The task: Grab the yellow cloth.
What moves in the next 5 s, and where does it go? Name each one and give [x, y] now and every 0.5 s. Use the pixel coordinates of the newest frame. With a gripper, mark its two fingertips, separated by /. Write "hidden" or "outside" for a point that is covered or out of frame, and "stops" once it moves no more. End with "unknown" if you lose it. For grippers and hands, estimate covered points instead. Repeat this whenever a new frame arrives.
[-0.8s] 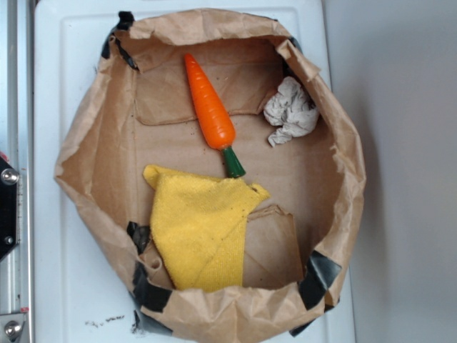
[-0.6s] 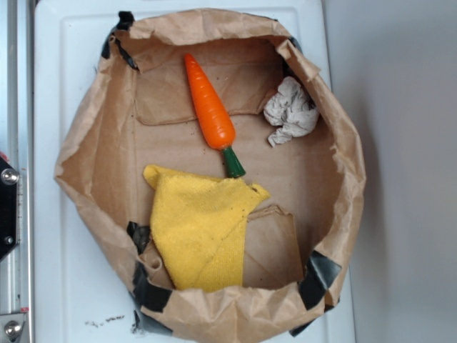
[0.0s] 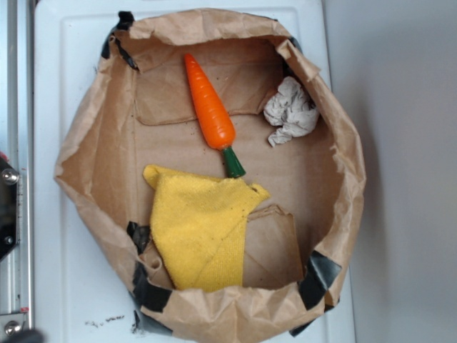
yellow cloth: [202, 226] [202, 226] [202, 226] [202, 226] [202, 226] [202, 226] [201, 224] [201, 223] [202, 222] [226, 224] [234, 224]
black robot gripper: outside [139, 175]/[132, 286] [115, 125]/[106, 233] [104, 100]/[93, 207] [135, 122]/[144, 226] [180, 148]/[207, 245] [186, 156]/[202, 253] [154, 132]/[159, 226] [146, 124]/[151, 217] [209, 120]/[210, 212] [229, 125]/[228, 218]

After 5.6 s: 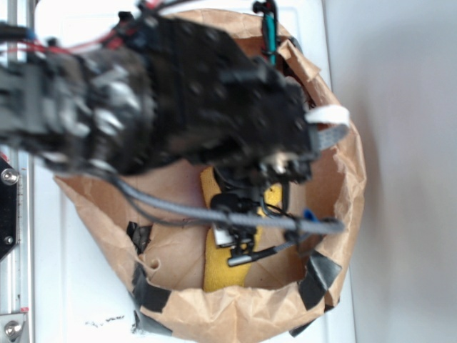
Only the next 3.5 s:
black robot gripper: [228, 136]/[228, 229] [222, 132]/[224, 223] [220, 145]/[232, 236] [228, 157]/[250, 247] [239, 150]/[266, 239] [240, 146]/[270, 231] [248, 150]/[271, 234] [257, 154]/[271, 238]

